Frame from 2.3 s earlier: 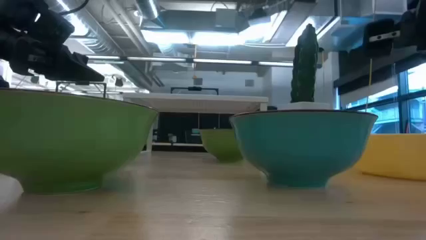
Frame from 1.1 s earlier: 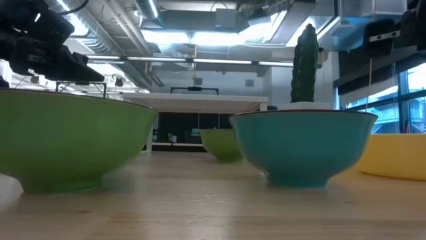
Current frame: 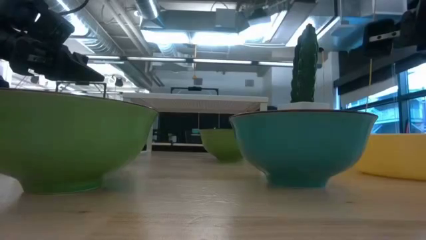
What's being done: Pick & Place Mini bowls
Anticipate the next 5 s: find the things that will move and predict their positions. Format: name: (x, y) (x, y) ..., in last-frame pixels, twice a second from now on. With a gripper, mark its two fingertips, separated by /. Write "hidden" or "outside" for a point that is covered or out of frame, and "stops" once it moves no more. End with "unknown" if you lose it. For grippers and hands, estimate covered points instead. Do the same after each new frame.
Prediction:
robot's left gripper: (102, 80)/(102, 80) (102, 80)/(102, 80) (102, 80)/(102, 80) (110, 41)/(110, 40) (108, 6)/(108, 6) (119, 45)/(119, 45) (126, 74)/(127, 73) (127, 73)/(128, 71) stops
robot's right gripper: outside outside outside outside (346, 26)/(342, 31) (336, 37)/(333, 41) (328, 46)/(327, 50) (329, 74)/(328, 77) (323, 75)/(323, 79) (335, 97)/(336, 99) (366, 126)/(375, 123)

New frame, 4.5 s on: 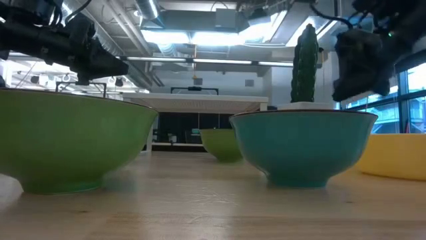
yellow bowl: hidden hidden hidden (311, 104) (265, 83) (220, 67) (222, 78) (224, 89) (226, 95) stops
robot's left gripper: (127, 73)/(128, 70) (127, 73)/(128, 69) (127, 75)/(127, 71) (127, 75)/(127, 72) (127, 72)/(128, 70) (128, 69)/(129, 66) (128, 71)/(129, 69) (128, 71)/(129, 68) (127, 72)/(128, 70) (124, 82)/(125, 80) (124, 81)/(126, 78)
robot's right gripper: (335, 97)/(336, 99) (366, 126)/(375, 123) (369, 152)/(378, 151) (357, 144)/(357, 144) (265, 59)/(265, 59) (229, 80)/(229, 80) (238, 92)/(239, 92) (238, 93)/(240, 91) (227, 52)/(230, 52) (252, 69)/(254, 70) (344, 113)/(342, 116)

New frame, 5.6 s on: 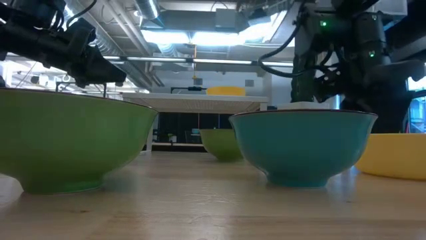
yellow bowl: (405, 156) (405, 156) (313, 77) (245, 53) (219, 50) (222, 62) (224, 74) (225, 84) (224, 93) stops
robot's left gripper: (125, 81)/(126, 78) (125, 80)/(126, 78) (125, 79)/(126, 76) (127, 74)/(128, 71) (127, 73)/(128, 70) (127, 75)/(127, 72) (126, 76)/(127, 73) (124, 80)/(126, 78) (120, 89)/(122, 87) (124, 86)/(126, 83) (104, 84)/(107, 79)
robot's right gripper: (388, 148)/(377, 150) (382, 151)/(381, 151) (295, 83)/(294, 83) (233, 25)/(233, 25) (232, 65)/(232, 65) (237, 74)/(238, 74) (237, 74)/(237, 74) (233, 73)/(238, 73) (220, 47)/(223, 47) (206, 34)/(201, 42) (224, 89)/(220, 93)

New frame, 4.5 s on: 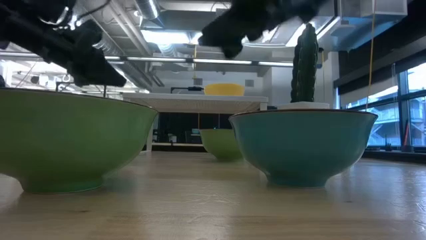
yellow bowl: hidden hidden hidden hidden hidden hidden (85, 105) (154, 52) (204, 51) (219, 69) (223, 84)
robot's left gripper: (124, 86)/(126, 83) (104, 84)/(107, 79) (59, 108)/(65, 110) (60, 121)/(64, 125) (61, 129)/(66, 133) (56, 147)/(58, 148) (65, 118)/(65, 118) (148, 46)/(148, 46) (199, 60)/(200, 60) (213, 80)/(214, 79) (209, 77)/(213, 75)
robot's right gripper: (206, 34)/(201, 42) (224, 89)/(220, 93) (223, 90)/(220, 94) (223, 86)/(220, 91) (226, 87)/(222, 92) (226, 88)/(223, 93) (240, 107)/(236, 110) (277, 128)/(276, 127) (292, 110)/(292, 108) (297, 111)/(297, 108) (299, 111)/(300, 109)

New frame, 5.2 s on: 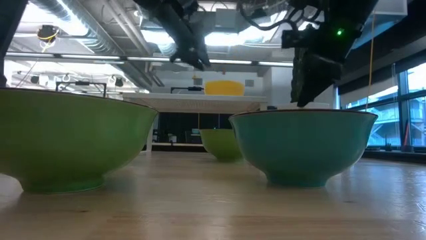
green ceramic bowl: (228, 145) (228, 145) (228, 145) (228, 145) (228, 145) (230, 138) (216, 120) (191, 96) (170, 78) (170, 82) (169, 91)
robot's left gripper: (204, 70)/(209, 66) (183, 56)/(187, 53) (196, 99)/(197, 97) (225, 124)/(216, 131) (217, 143)/(211, 147) (216, 144)/(215, 144) (222, 101)/(222, 101) (195, 42)/(195, 42) (171, 79)/(171, 79) (170, 81)/(170, 81) (170, 92)/(170, 93)
robot's right gripper: (299, 105)/(301, 102) (311, 92)/(313, 94) (307, 83)/(308, 88) (309, 84)/(309, 89) (311, 86)/(311, 91) (310, 85)/(310, 90) (316, 87)/(315, 92) (319, 86)/(318, 91) (320, 84)/(318, 90) (307, 69)/(304, 75) (300, 69)/(297, 72)

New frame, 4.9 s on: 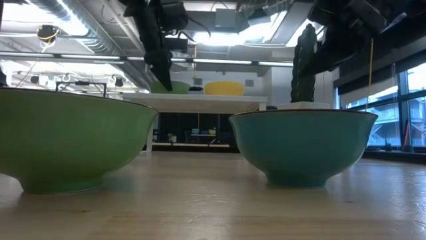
green bowl with red-patterned interior: hidden hidden hidden hidden hidden hidden hidden hidden hidden (359, 95) (309, 87)
robot's left gripper: (170, 92)/(170, 92) (170, 92)/(170, 92) (204, 55)/(202, 55) (229, 43)/(226, 41) (361, 48)/(358, 50) (350, 97)/(351, 102) (292, 69)/(294, 68) (256, 73)/(260, 70) (244, 62)/(250, 59) (265, 66)/(271, 60) (270, 59)/(278, 53)
robot's right gripper: (302, 72)/(299, 75) (291, 62)/(290, 65) (307, 70)/(307, 71) (307, 70)/(307, 71) (344, 72)/(344, 73) (388, 72)/(386, 79) outside outside outside (351, 85)/(351, 86) (315, 78)/(315, 78)

